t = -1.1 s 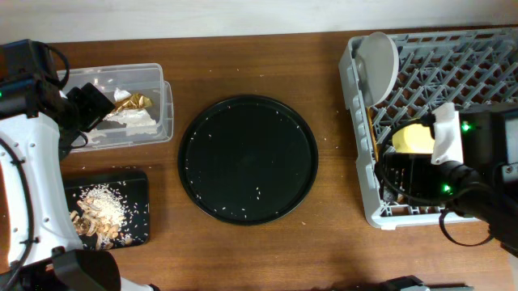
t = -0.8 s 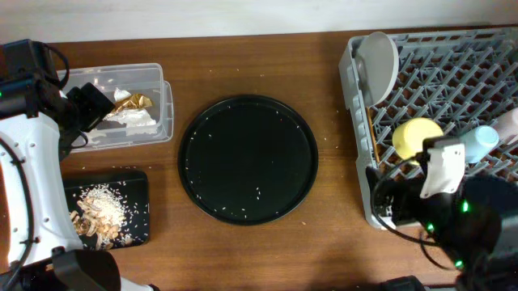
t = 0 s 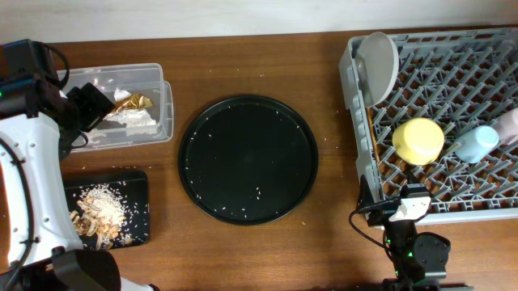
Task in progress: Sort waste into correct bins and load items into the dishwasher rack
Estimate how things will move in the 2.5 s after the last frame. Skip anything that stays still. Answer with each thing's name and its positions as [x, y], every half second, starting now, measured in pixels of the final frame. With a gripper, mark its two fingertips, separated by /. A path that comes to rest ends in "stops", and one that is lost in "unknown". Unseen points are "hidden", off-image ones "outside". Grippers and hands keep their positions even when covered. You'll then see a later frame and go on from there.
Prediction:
robot's left gripper: [73, 143]/[106, 109] [73, 148]/[107, 114] [120, 169]/[163, 162] [133, 192]/[174, 189] [121, 188]/[166, 183] [121, 188]/[165, 183]

